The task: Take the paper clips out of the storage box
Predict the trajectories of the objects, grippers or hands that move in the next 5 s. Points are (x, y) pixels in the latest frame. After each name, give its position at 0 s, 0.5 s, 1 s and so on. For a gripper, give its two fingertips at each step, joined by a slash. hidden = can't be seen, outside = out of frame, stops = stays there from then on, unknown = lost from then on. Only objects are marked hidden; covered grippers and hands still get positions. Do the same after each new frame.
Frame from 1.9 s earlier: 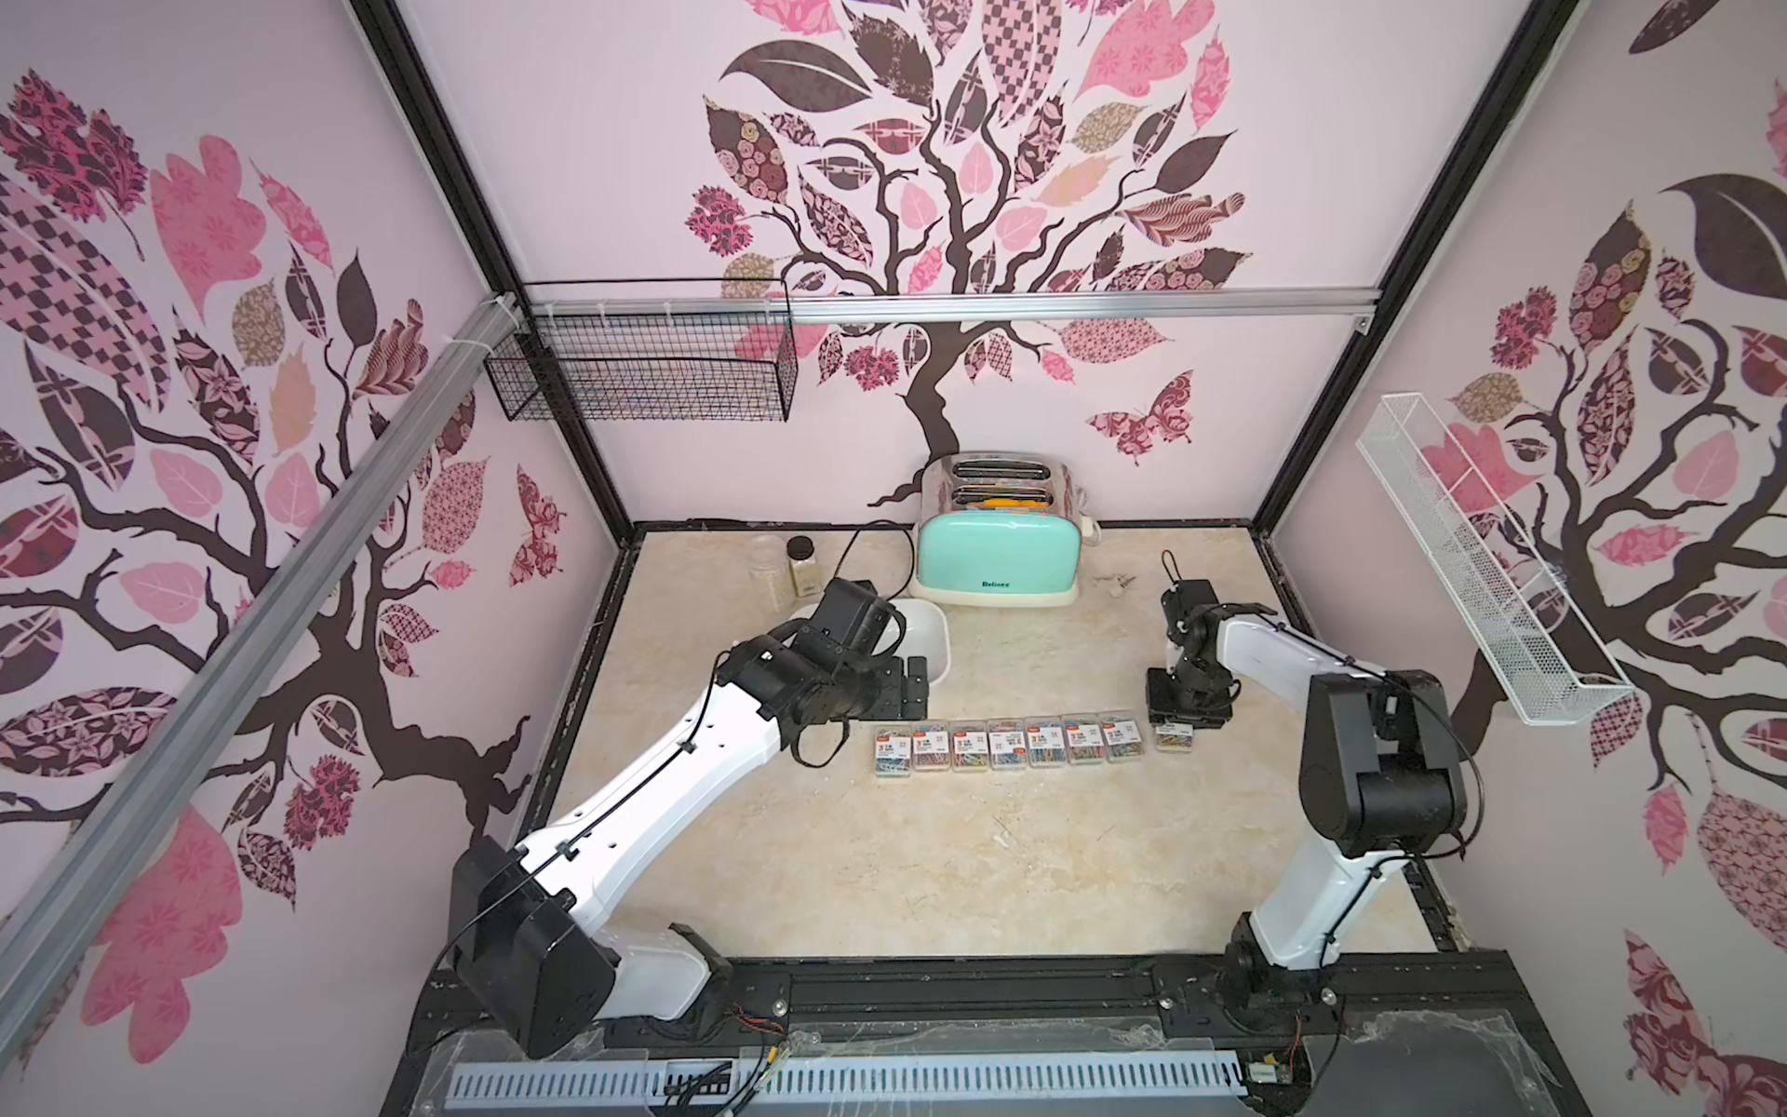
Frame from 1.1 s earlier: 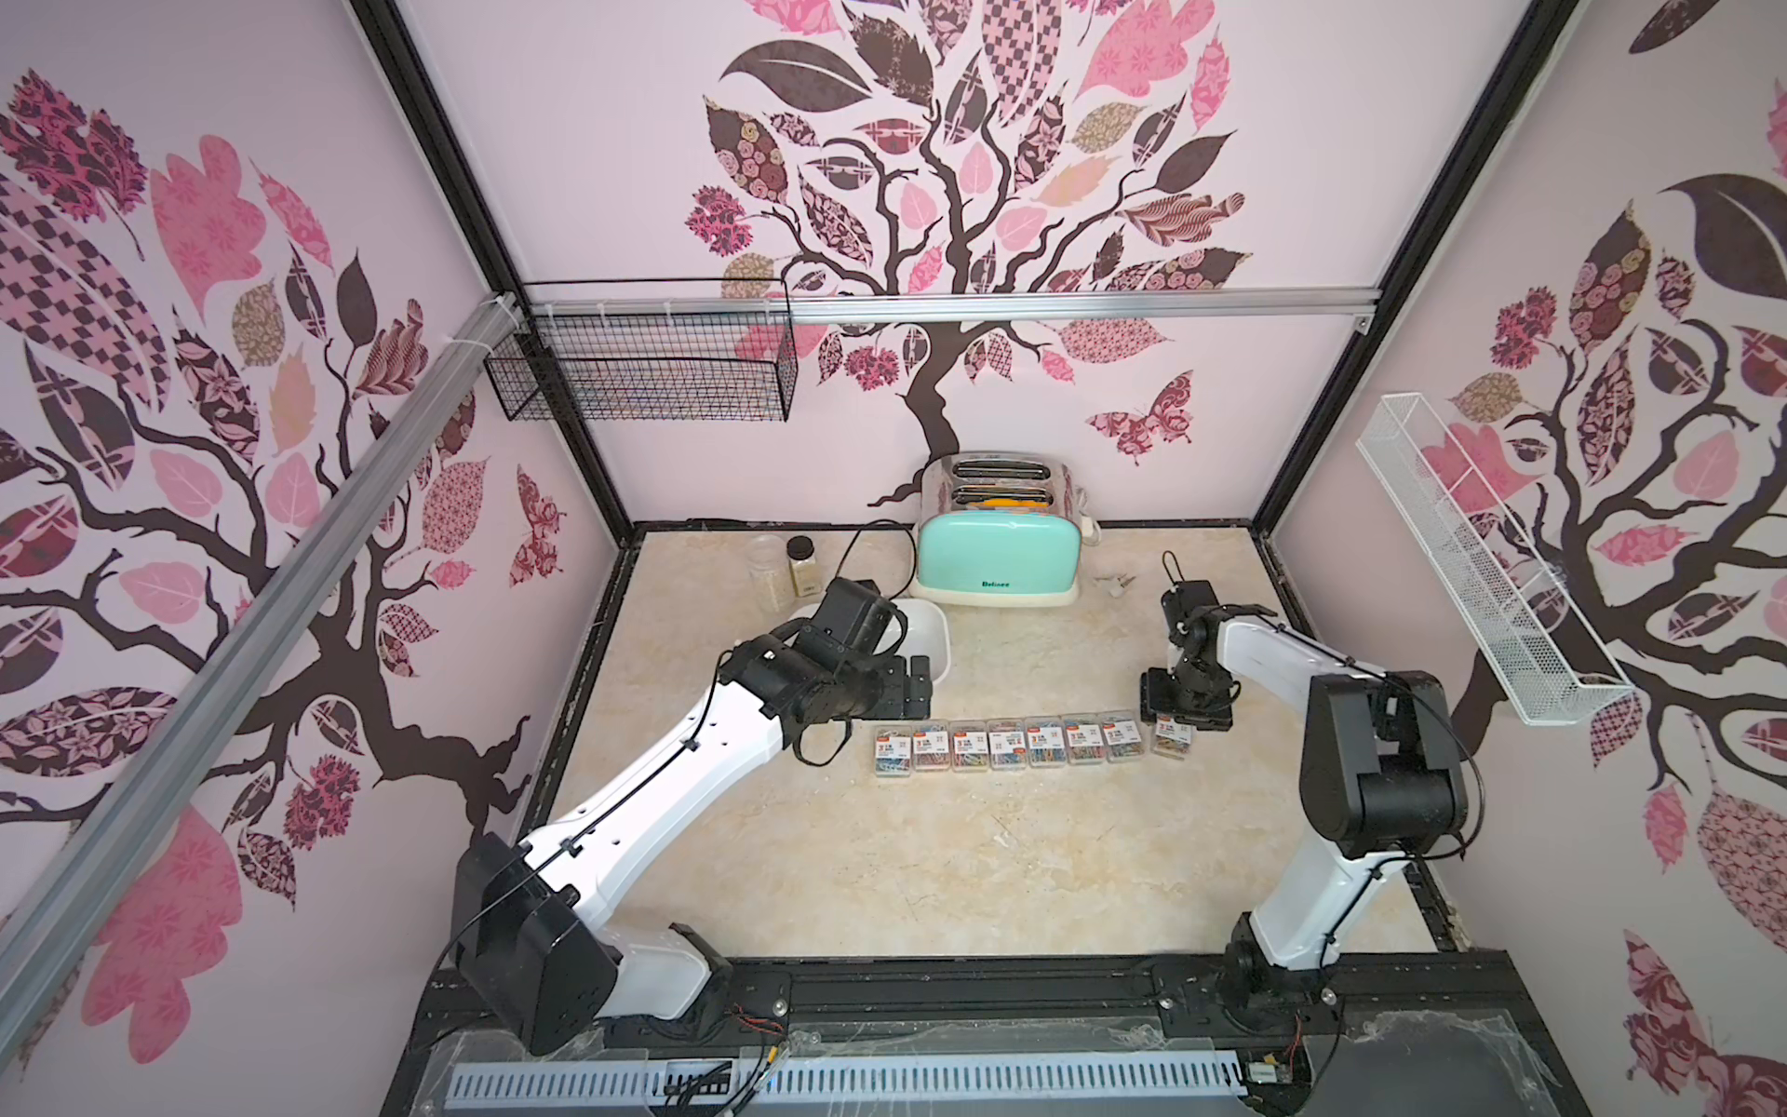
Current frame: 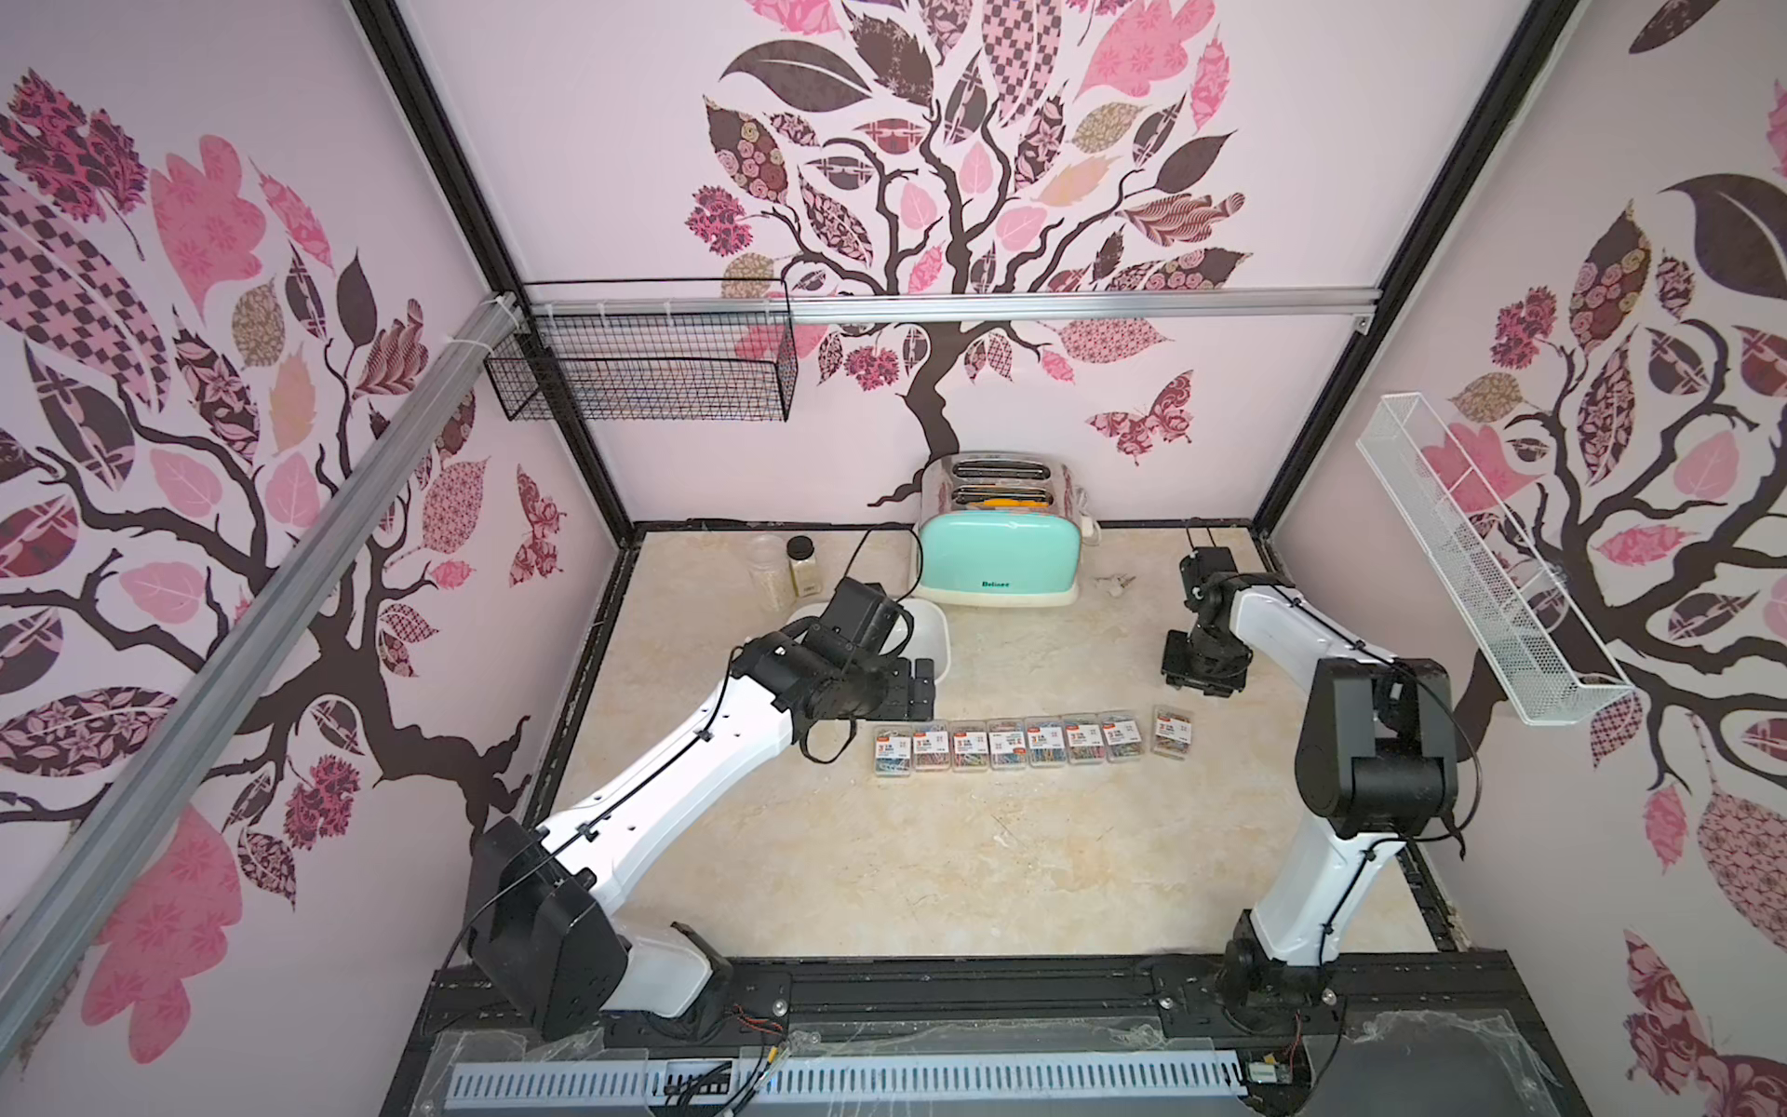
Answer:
robot's left gripper: (862, 692)/(932, 694) (864, 692)/(935, 694) (868, 693)/(937, 694) (868, 694)/(938, 694) (868, 693)/(938, 694) (869, 694)/(939, 694) (871, 695)/(940, 697) (871, 696)/(940, 698) (870, 695)/(940, 697) (861, 688)/(931, 689) (831, 668)/(900, 666)
robot's right gripper: (1179, 685)/(1206, 691) (1178, 703)/(1204, 710) (1165, 703)/(1191, 709) (1151, 707)/(1177, 712) (1175, 701)/(1205, 708) (1197, 729)/(1228, 737) (1190, 733)/(1220, 743) (1183, 733)/(1213, 741) (1178, 732)/(1210, 740) (1175, 707)/(1225, 721) (1120, 663)/(1191, 676)

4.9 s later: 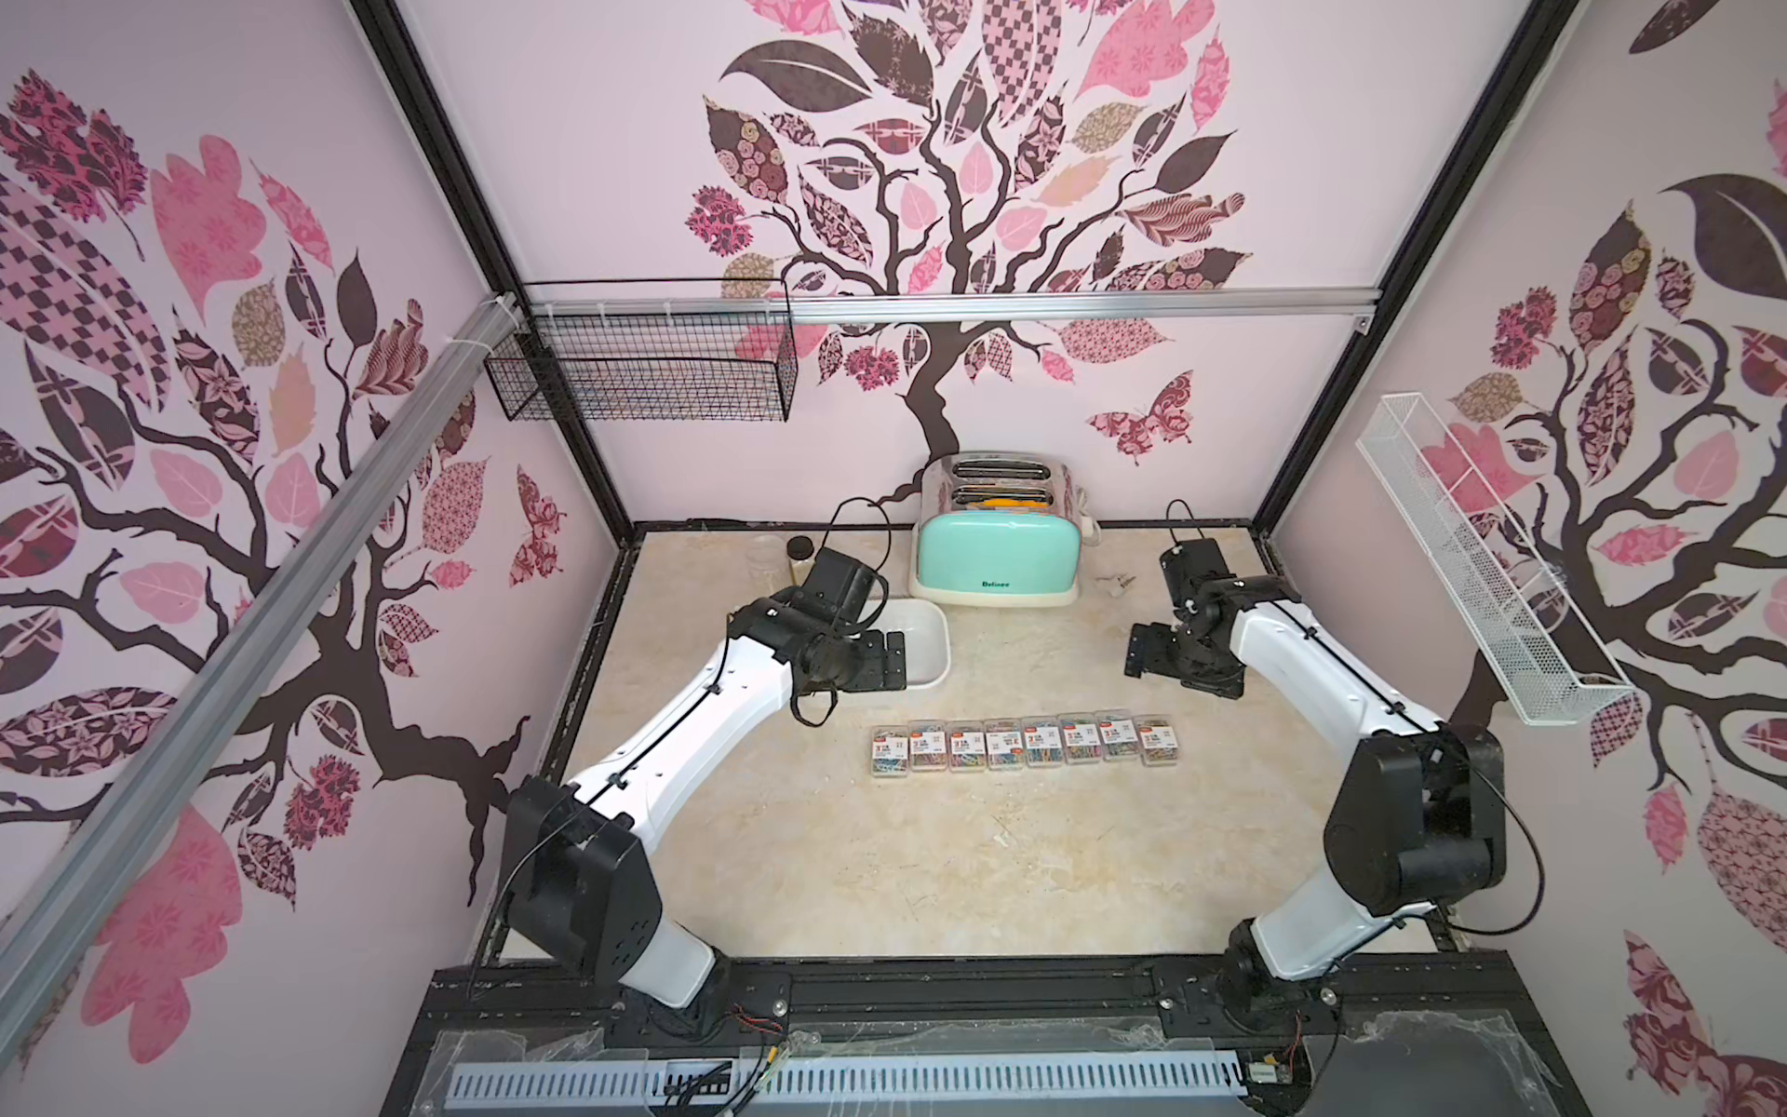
robot's left gripper: (831, 672)/(900, 669) (827, 667)/(893, 665) (841, 675)/(898, 673) (855, 687)/(891, 686) (858, 671)/(886, 671) (831, 646)/(876, 645) (805, 653)/(862, 651) stops
robot's right gripper: (1135, 669)/(1205, 684) (1107, 644)/(1178, 654) (1100, 628)/(1170, 637) (1090, 625)/(1159, 634) (1086, 625)/(1154, 633) (1069, 621)/(1136, 627) stops

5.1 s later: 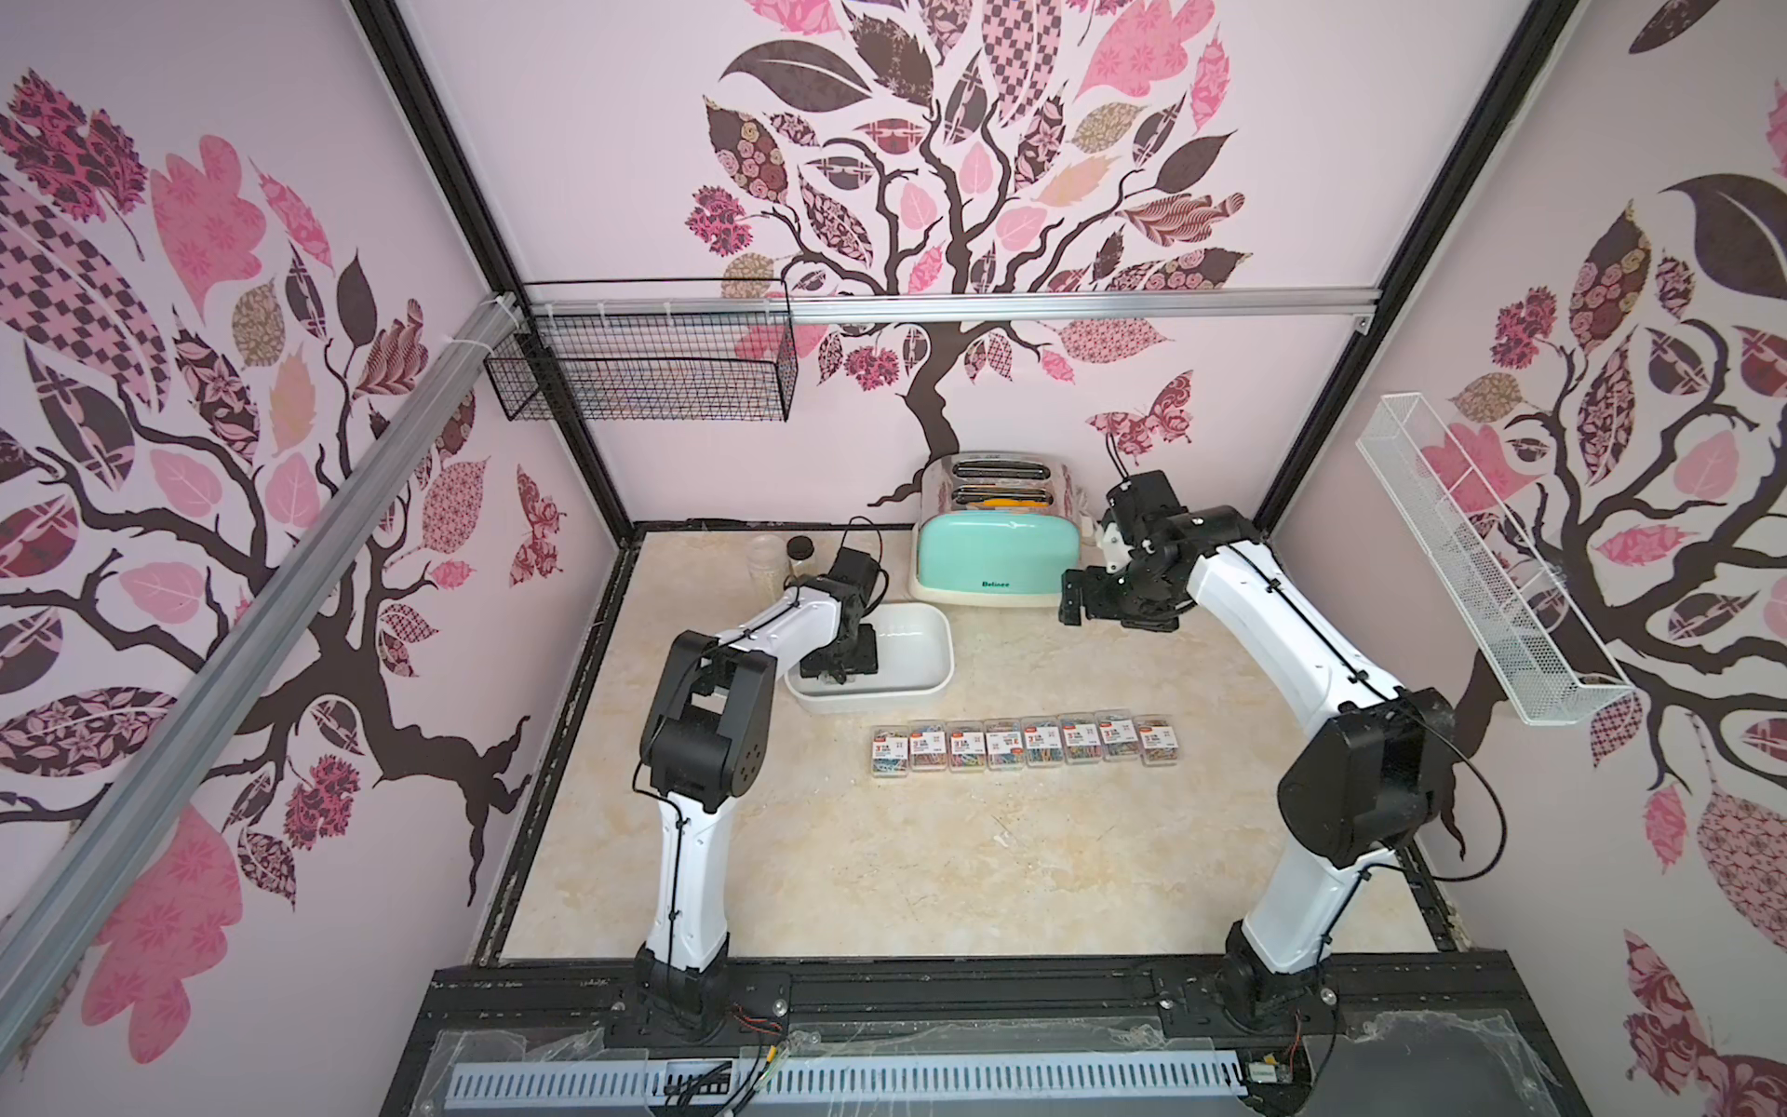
small clear paper clip box: (832, 667) (832, 667) hidden hidden hidden hidden hidden hidden hidden (838, 757) (839, 757)
robot's left gripper: (818, 666)/(860, 664) (818, 664)/(863, 661) (826, 664)/(857, 662) (827, 636)/(860, 633) (829, 649)/(865, 647) (817, 718)/(855, 714) (816, 755)/(852, 752) (818, 763)/(856, 761) (815, 762)/(862, 760) (805, 741)/(851, 738) (771, 750)/(804, 745)
robot's right gripper: (1060, 617)/(1127, 622) (1060, 616)/(1127, 621) (1057, 616)/(1124, 621) (1055, 616)/(1122, 621) (1056, 638)/(1123, 643) (1065, 658)/(1133, 663) (1068, 666)/(1136, 670) (1069, 664)/(1137, 669) (1067, 665)/(1136, 671) (1057, 670)/(1126, 674) (1053, 674)/(1123, 676)

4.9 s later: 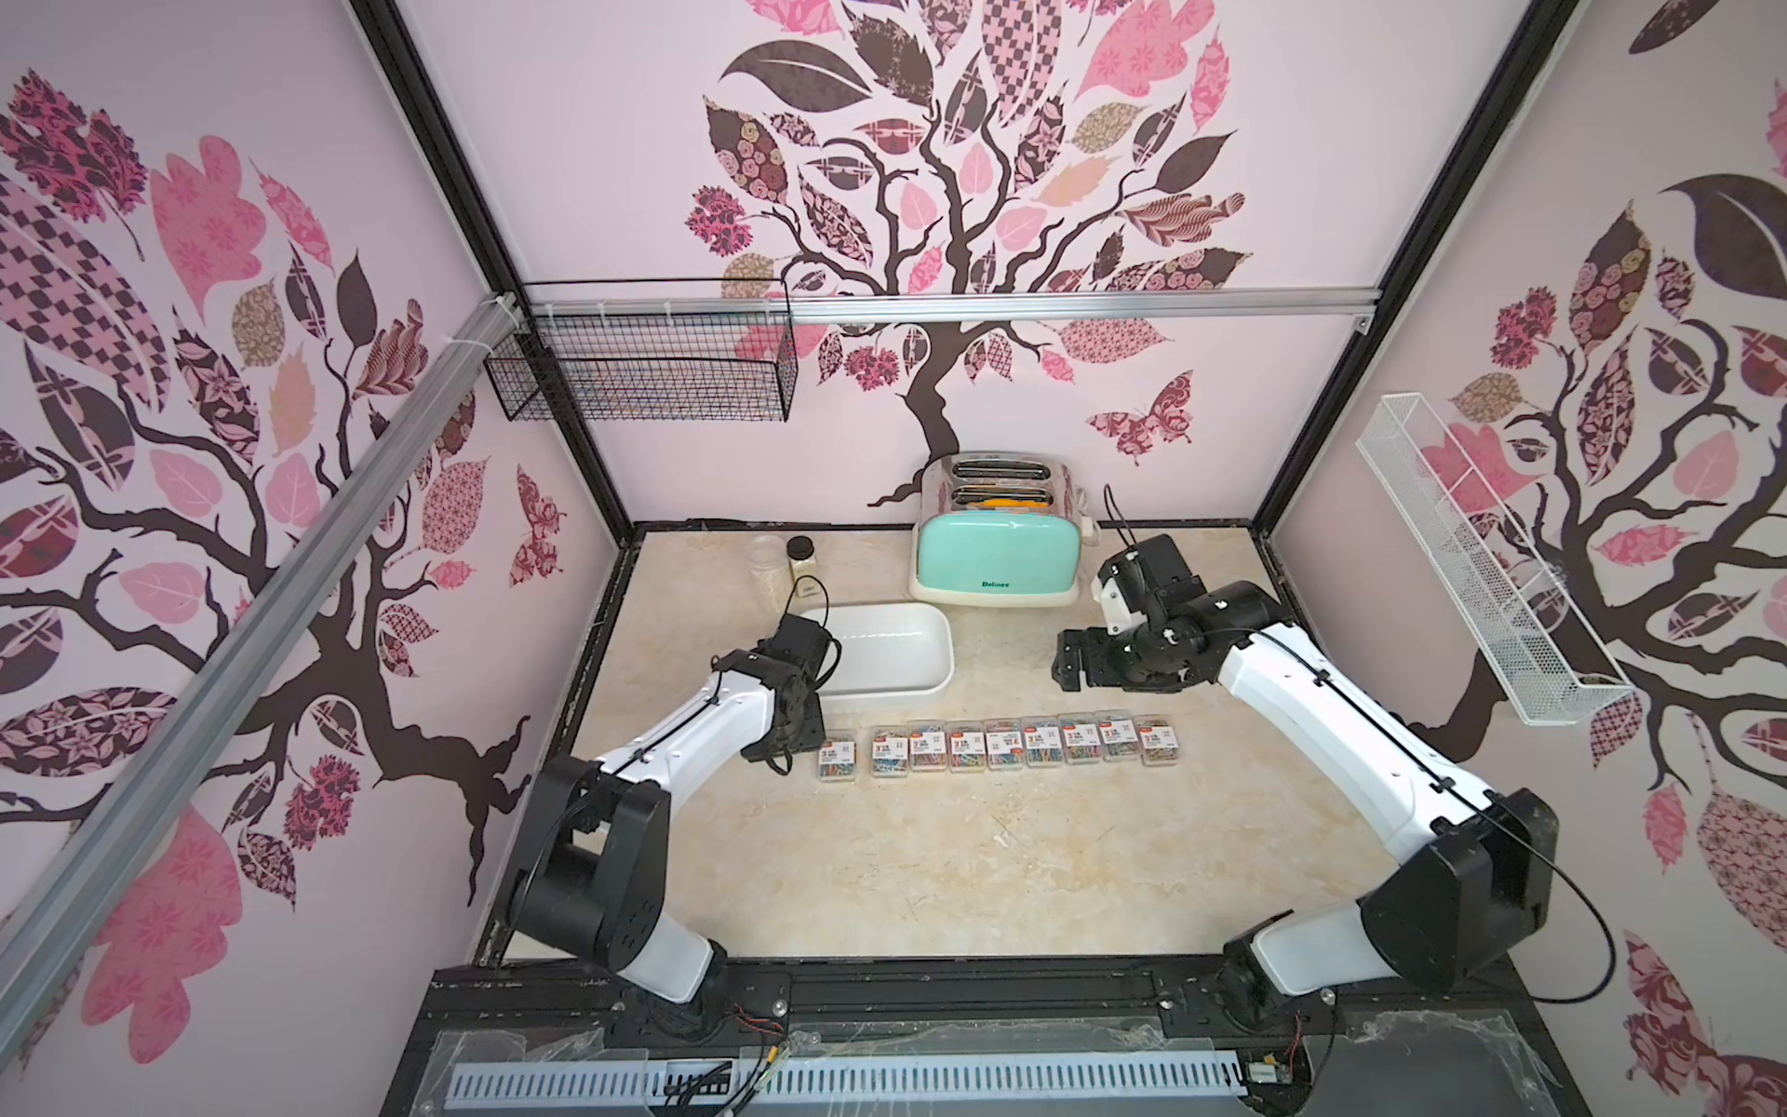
robot's left gripper: (769, 743)/(803, 737) (773, 754)/(806, 748) (790, 754)/(824, 749) (795, 755)/(829, 749) (792, 761)/(830, 753) (795, 749)/(835, 739) (801, 794)/(841, 786) (816, 798)/(856, 790) (815, 799)/(856, 792) (814, 794)/(856, 789) (807, 776)/(861, 767)

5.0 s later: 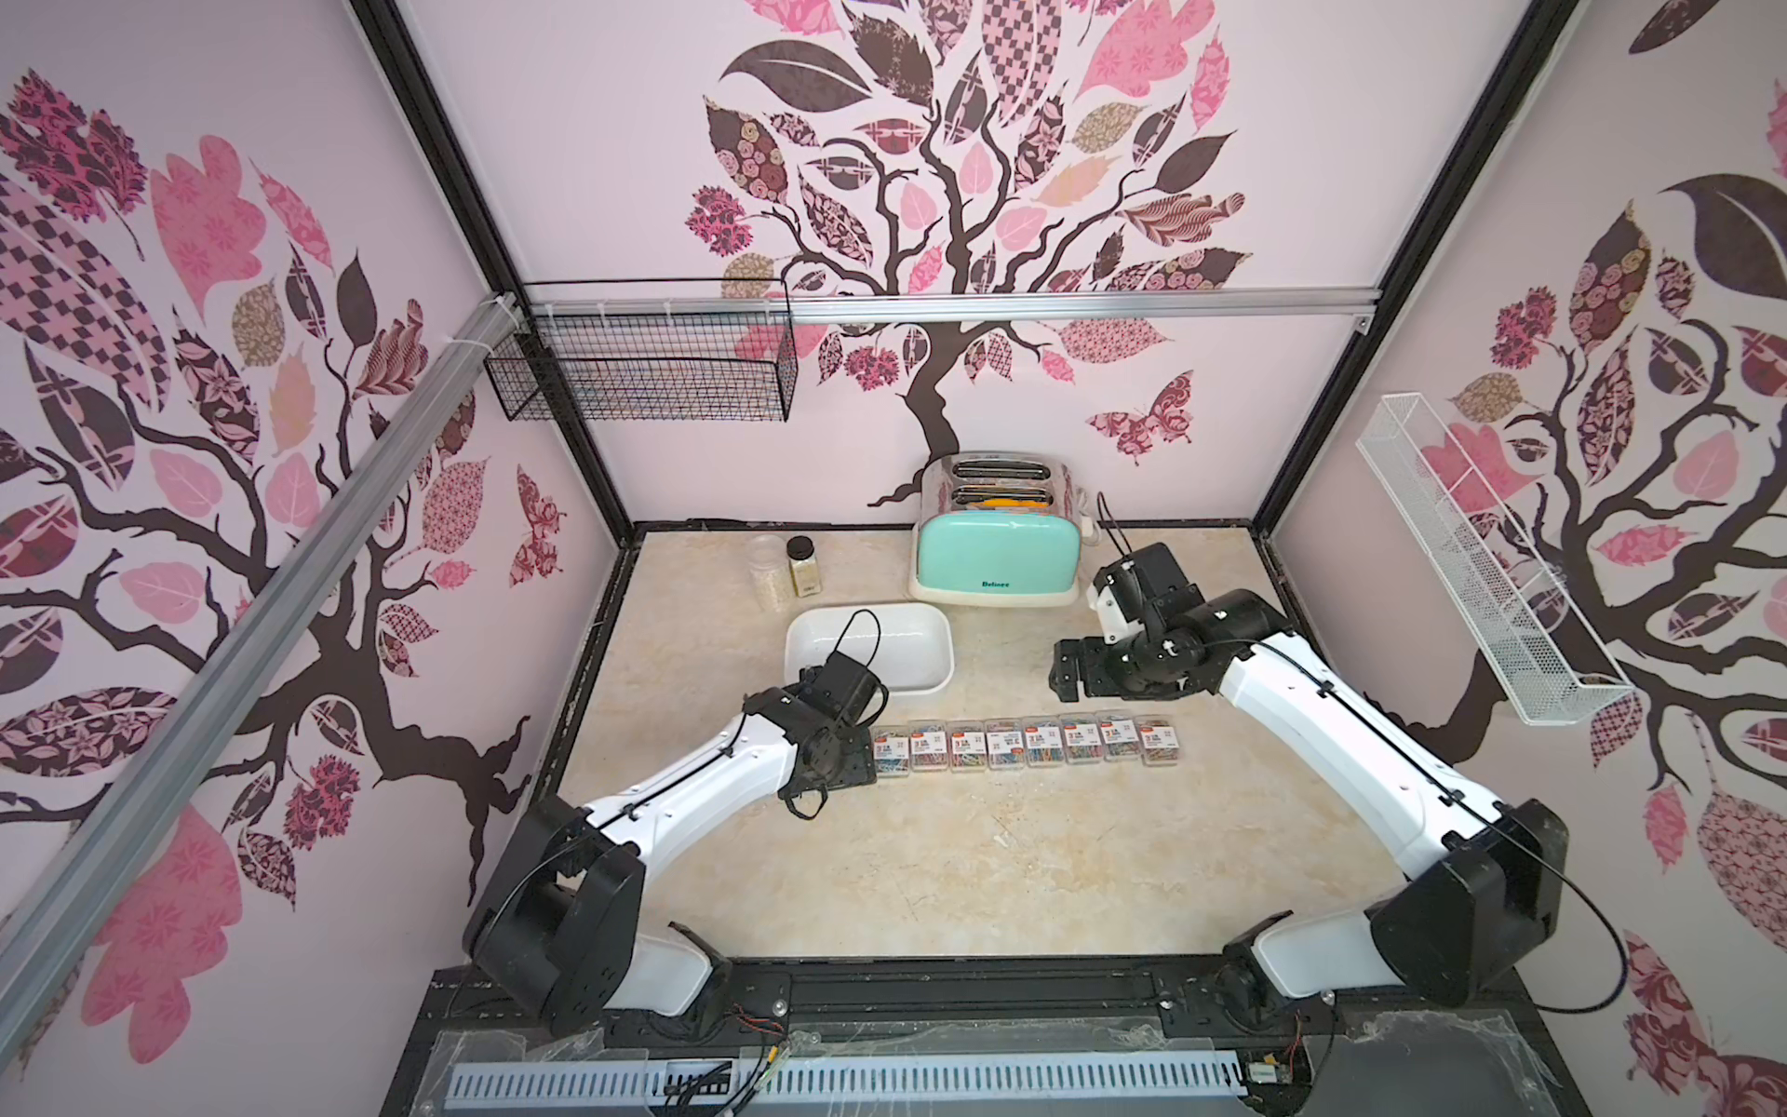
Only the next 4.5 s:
robot's left gripper: (807, 776)/(861, 767) (790, 706)/(863, 695) (763, 676)/(837, 664) (752, 663)/(825, 651) (707, 689)/(773, 666) (677, 676)/(742, 656) (670, 680)/(734, 663) (679, 671)/(743, 660) stops
robot's right gripper: (1051, 682)/(1120, 682) (1059, 678)/(1130, 677) (1090, 665)/(1164, 669) (1145, 655)/(1212, 677) (1189, 666)/(1252, 692) (1175, 648)/(1236, 667) (1142, 658)/(1203, 663) stops

